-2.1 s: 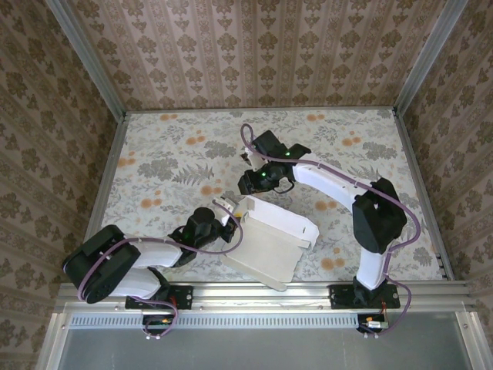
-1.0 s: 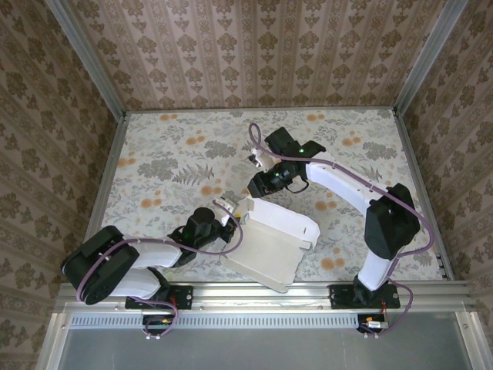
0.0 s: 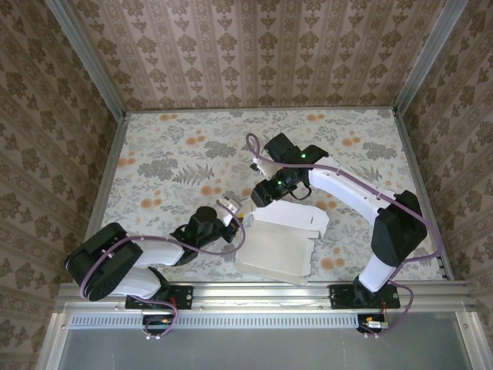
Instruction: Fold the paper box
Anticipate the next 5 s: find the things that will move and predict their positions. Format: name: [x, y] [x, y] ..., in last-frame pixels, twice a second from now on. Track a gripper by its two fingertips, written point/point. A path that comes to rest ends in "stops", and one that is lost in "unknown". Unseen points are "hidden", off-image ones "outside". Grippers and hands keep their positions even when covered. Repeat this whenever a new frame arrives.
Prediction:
white and teal paper box: [280, 240] [279, 241] [275, 242] [269, 242] [267, 242] [267, 242] [267, 243] [268, 244] [271, 245] stops
robot's left gripper: [242, 215]/[242, 215] [242, 214]/[243, 215] [242, 214]/[243, 214] [226, 181]/[232, 185] [244, 177]/[249, 179] [251, 187]/[255, 191] [253, 192]/[255, 194] [258, 198]/[258, 198] stops
robot's right gripper: [256, 202]/[267, 195] [261, 203]/[270, 197] [264, 211]/[269, 207] [270, 211]/[272, 209] [272, 208]/[274, 207] [273, 209]/[275, 207] [273, 209]/[275, 207] [267, 205]/[276, 200] [273, 192]/[283, 191] [274, 187]/[284, 188] [269, 189]/[277, 190]

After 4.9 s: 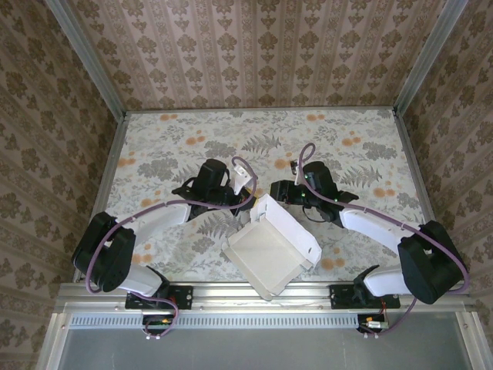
white and teal paper box: [272, 245] [274, 246] [275, 247] [274, 248] [270, 249] [270, 249] [270, 249] [270, 250] [270, 248] [263, 240] [247, 222]
robot's left gripper: [258, 199]/[258, 199] [257, 199]/[257, 199] [257, 201]/[258, 201] [257, 205]/[257, 205] [249, 202]/[252, 205] [240, 212]/[243, 215] [252, 217]/[256, 222] [255, 211]/[259, 215] [259, 208]/[260, 209] [258, 204]/[259, 204] [217, 194]/[219, 194]
robot's right gripper: [270, 189]/[278, 190] [263, 191]/[272, 192] [258, 192]/[268, 193] [255, 194]/[265, 194] [254, 195]/[264, 195] [254, 195]/[264, 195] [254, 195]/[264, 195] [254, 196]/[263, 195] [256, 193]/[266, 193] [262, 189]/[273, 190] [282, 191]/[297, 190]

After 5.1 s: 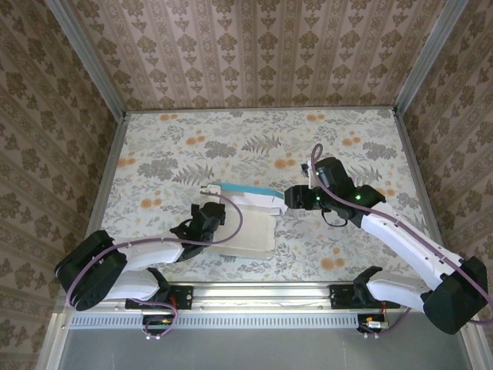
robot's left gripper: [212, 196]/[214, 196] [202, 201]/[215, 202] [223, 228]/[232, 232] [231, 235]/[240, 240] [233, 234]/[242, 239] [233, 234]/[243, 239] [231, 233]/[247, 242] [227, 232]/[249, 244] [234, 230]/[256, 243] [236, 230]/[258, 242] [233, 204]/[256, 215]
robot's right gripper: [286, 196]/[301, 196] [287, 205]/[297, 205] [279, 197]/[288, 197] [277, 185]/[287, 185] [280, 191]/[290, 189] [288, 178]/[297, 178] [284, 183]/[291, 183] [281, 186]/[286, 186] [275, 186]/[276, 186] [277, 193]/[278, 193] [272, 196]/[272, 196]

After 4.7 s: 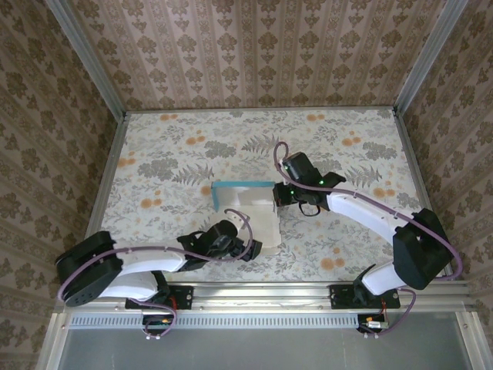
white and teal paper box: [246, 216] [233, 224] [229, 230] [225, 237] [222, 241] [223, 242] [223, 243] [224, 243] [233, 240] [239, 239] [238, 238]
robot's left gripper: [236, 230]/[258, 242] [217, 195]/[241, 203] [203, 190]/[225, 193] [214, 190]/[234, 194] [218, 185]/[236, 189] [221, 188]/[239, 191] [221, 188]/[238, 191] [221, 188]/[239, 191] [223, 186]/[241, 189] [225, 183]/[244, 185] [222, 183]/[241, 185]
robot's right gripper: [276, 195]/[276, 195] [266, 198]/[266, 198] [247, 201]/[247, 201] [240, 203]/[241, 203] [239, 203]/[240, 203] [239, 204]/[240, 203] [245, 212]/[251, 208] [245, 239]/[253, 237] [254, 229]/[261, 229] [257, 221]/[264, 221] [250, 209]/[257, 207]

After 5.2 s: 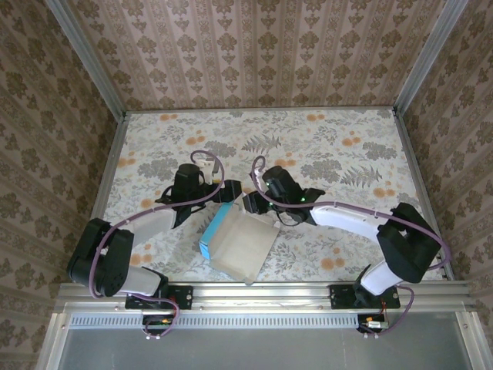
robot's right gripper: [245, 200]/[252, 198] [243, 199]/[248, 197] [245, 198]/[245, 197] [243, 201]/[244, 200] [241, 204]/[247, 200] [252, 201]/[272, 192] [257, 192]/[271, 187] [243, 204]/[255, 196] [237, 207]/[247, 199] [242, 211]/[250, 203] [242, 206]/[248, 200]

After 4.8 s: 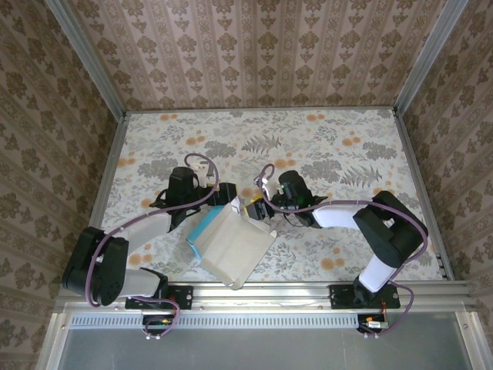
robot's left gripper: [216, 186]/[235, 188] [216, 187]/[235, 188] [218, 188]/[236, 189] [218, 187]/[236, 188] [215, 186]/[234, 187] [216, 186]/[234, 187] [214, 186]/[233, 187] [208, 182]/[230, 185] [210, 196]/[230, 197] [216, 196]/[230, 197] [218, 196]/[227, 196]
robot's right gripper: [244, 208]/[251, 201] [237, 207]/[242, 201] [231, 206]/[235, 202] [230, 203]/[232, 201] [230, 200]/[232, 198] [229, 200]/[233, 197] [238, 213]/[246, 206] [253, 220]/[270, 206] [269, 225]/[287, 212] [270, 226]/[288, 215] [269, 227]/[287, 217]

